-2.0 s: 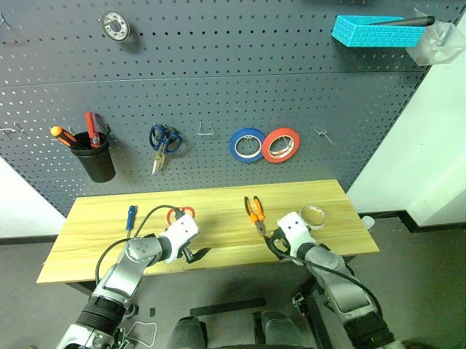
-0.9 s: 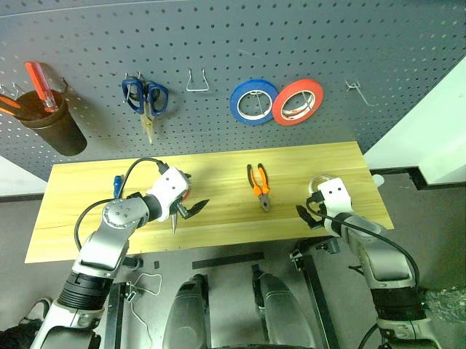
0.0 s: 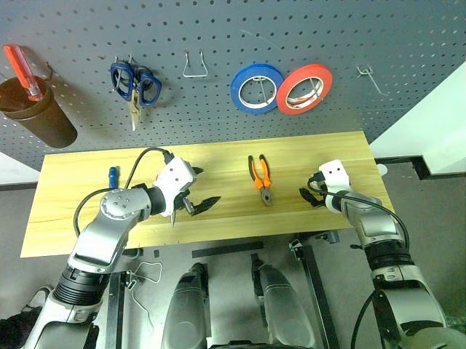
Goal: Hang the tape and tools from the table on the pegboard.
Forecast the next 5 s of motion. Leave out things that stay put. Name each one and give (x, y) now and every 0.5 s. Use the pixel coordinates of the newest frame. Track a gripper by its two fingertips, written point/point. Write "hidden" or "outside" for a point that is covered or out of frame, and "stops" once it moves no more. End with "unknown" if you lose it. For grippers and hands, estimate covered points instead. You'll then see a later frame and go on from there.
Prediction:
white tape roll: hidden hidden (337, 189) (389, 165) (411, 119) (402, 108) (388, 104) (374, 98) (366, 90) (366, 92) (369, 92)
left gripper: (204, 170)/(221, 196) (206, 169)/(224, 196) (211, 165)/(227, 194) (221, 159)/(236, 190) (234, 143)/(250, 176) (235, 130)/(254, 165) (237, 124)/(257, 161) (236, 124)/(256, 160) (233, 122)/(253, 158) (232, 121)/(253, 156) (229, 124)/(252, 158)
right gripper: (299, 188)/(323, 177) (309, 184)/(314, 181) (319, 190)/(324, 188) (365, 167)/(374, 165) (384, 121)/(397, 120) (376, 110)/(389, 110) (363, 108)/(376, 107) (348, 104)/(360, 102) (335, 102)/(351, 97) (323, 113)/(355, 104) (313, 148)/(341, 138)

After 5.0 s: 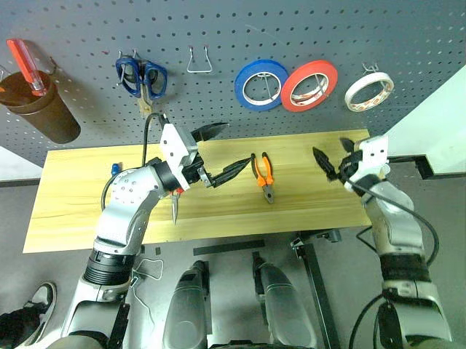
white tape roll: (369, 92) (370, 92) (368, 89) (370, 85) (371, 82) (371, 80) (371, 79) (371, 77) (372, 75) (369, 74) (373, 73)
orange-handled pliers: (264, 177) (264, 177) (262, 175) (262, 173) (262, 172) (261, 171) (260, 171) stops
red-handled scissors: (175, 187) (175, 187) (172, 187) (172, 183) (171, 182) (169, 182) stops
left gripper: (229, 124)/(252, 158) (218, 156)/(237, 185) (215, 166)/(236, 194) (212, 173)/(236, 201) (212, 173)/(237, 200) stops
right gripper: (313, 148)/(341, 138) (270, 180)/(297, 169) (258, 177)/(281, 165) (246, 179)/(267, 166) (243, 170)/(267, 159) (241, 163)/(267, 154) (243, 166)/(269, 159) (245, 169)/(271, 163) (247, 170)/(272, 165) (247, 171)/(270, 166) (252, 171)/(266, 168)

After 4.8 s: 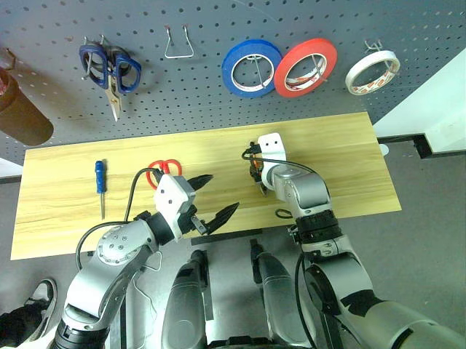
white tape roll: (372, 73) (374, 73) (367, 83) (361, 93) (358, 100) (358, 102) (357, 102) (358, 101) (360, 98) (363, 96) (366, 96)
orange-handled pliers: (260, 167) (261, 167) (261, 143) (261, 120) (254, 78) (236, 34) (211, 32) (197, 28) (192, 26) (188, 24) (197, 19)
red-handled scissors: (165, 182) (166, 181) (168, 186) (171, 191) (173, 193) (174, 193) (175, 193) (175, 192) (175, 190) stops
left gripper: (213, 175)/(240, 202) (214, 173)/(240, 201) (197, 151)/(226, 177) (180, 128)/(212, 153) (161, 112)/(197, 133) (152, 110)/(190, 128) (163, 110)/(201, 130) (165, 114)/(205, 134) (164, 120)/(204, 139) (164, 126)/(204, 145) (167, 124)/(207, 143)
right gripper: (252, 170)/(266, 167) (253, 172)/(266, 169) (252, 157)/(271, 147) (250, 141)/(276, 125) (239, 95)/(272, 79) (216, 31)/(252, 23) (192, 29)/(226, 22) (178, 26)/(212, 19) (173, 23)/(207, 16) (167, 20)/(201, 14) (175, 11)/(209, 8)

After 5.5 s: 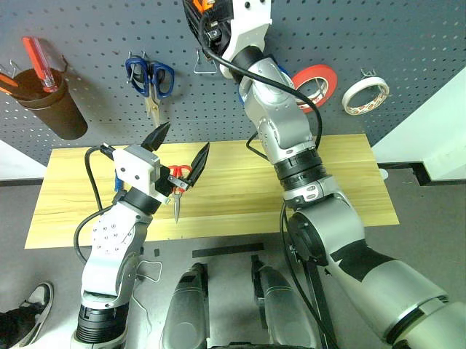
white tape roll: (366, 96) (365, 94) (363, 91) (360, 90) (357, 87) (357, 84) (358, 82) (361, 88) (355, 110) (336, 131) (330, 137)
orange-handled pliers: (206, 11) (207, 17) (205, 18) (200, 16) (193, 16) (186, 24) (181, 36) (188, 50) (203, 74) (206, 102) (206, 111)
red-handled scissors: (177, 187) (175, 187) (174, 187) (172, 187) (170, 187) (168, 186) (167, 185) (171, 188) (177, 198) (180, 212) (180, 216)
left gripper: (170, 122)/(210, 142) (169, 124)/(209, 143) (169, 125)/(209, 144) (169, 126)/(209, 145) (169, 127)/(209, 146) (168, 127)/(208, 146) (169, 126)/(208, 145) (176, 119)/(215, 140) (192, 106)/(228, 130) (195, 116)/(228, 135) (172, 166)/(208, 169)
right gripper: (183, 0)/(217, 0) (185, 8)/(219, 3) (184, 10)/(218, 4) (180, 8)/(213, 2) (173, 7)/(207, 1) (166, 18)/(199, 11) (158, 32)/(199, 22) (163, 41)/(218, 28) (189, 47)/(240, 30) (222, 74)/(264, 53) (263, 150)/(301, 135)

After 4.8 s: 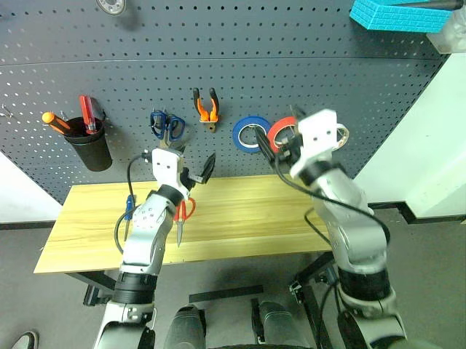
white tape roll: (332, 137) (331, 136) (334, 133) (339, 125) (342, 121) (340, 118) (338, 116) (341, 116) (341, 121) (339, 131) (337, 134)
orange-handled pliers: (207, 111) (207, 109) (207, 104) (205, 95) (205, 90) (201, 88) (197, 87) (199, 87) (202, 91) (208, 102) (209, 105)
red-handled scissors: (181, 216) (180, 215) (180, 212) (179, 207) (179, 204) (178, 203) (176, 202) (196, 187) (208, 162) (188, 127) (177, 123)
left gripper: (184, 144)/(216, 152) (164, 180)/(200, 182) (155, 202)/(190, 203) (158, 215)/(191, 217) (160, 216)/(190, 217) (166, 216)/(183, 217) (173, 217)/(177, 217) (189, 200)/(194, 201) (198, 174)/(202, 176) (178, 140)/(184, 141) (169, 136)/(175, 137)
right gripper: (256, 126)/(293, 106) (260, 158)/(296, 143) (256, 169)/(290, 154) (256, 173)/(289, 159) (259, 178)/(292, 165) (260, 177)/(292, 163) (260, 175)/(293, 161) (258, 168)/(291, 154) (260, 166)/(292, 151) (254, 192)/(280, 172) (250, 189)/(274, 164)

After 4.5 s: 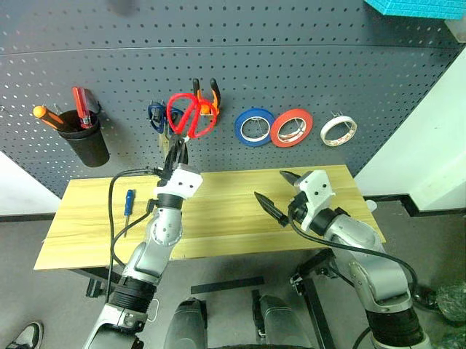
white tape roll: (339, 131) (337, 134) (335, 137) (333, 138) (332, 139) (331, 140) (331, 140) (332, 140) (333, 140) (337, 132) (347, 117)
orange-handled pliers: (208, 102) (209, 105) (209, 108) (209, 110) (209, 111) (210, 112) (209, 112) (210, 112) (210, 112) (208, 103) (204, 84)
red-handled scissors: (188, 127) (177, 123) (167, 120) (165, 125) (166, 130) (167, 136) (166, 138) (168, 140) (169, 138) (164, 131) (155, 115)
left gripper: (178, 140)/(184, 141) (169, 136)/(175, 137) (160, 132)/(166, 133) (160, 137)/(166, 137) (161, 142)/(167, 143) (162, 148)/(167, 149) (157, 147)/(169, 148) (144, 176)/(170, 179) (117, 204)/(148, 206) (92, 204)/(125, 205) (96, 208)/(128, 208)
right gripper: (254, 192)/(280, 172) (250, 189)/(274, 164) (246, 186)/(269, 157) (244, 185)/(268, 156) (244, 185)/(268, 156) (244, 185)/(268, 156) (243, 184)/(267, 156) (241, 188)/(264, 160) (241, 194)/(264, 166) (242, 206)/(263, 179) (241, 221)/(259, 193)

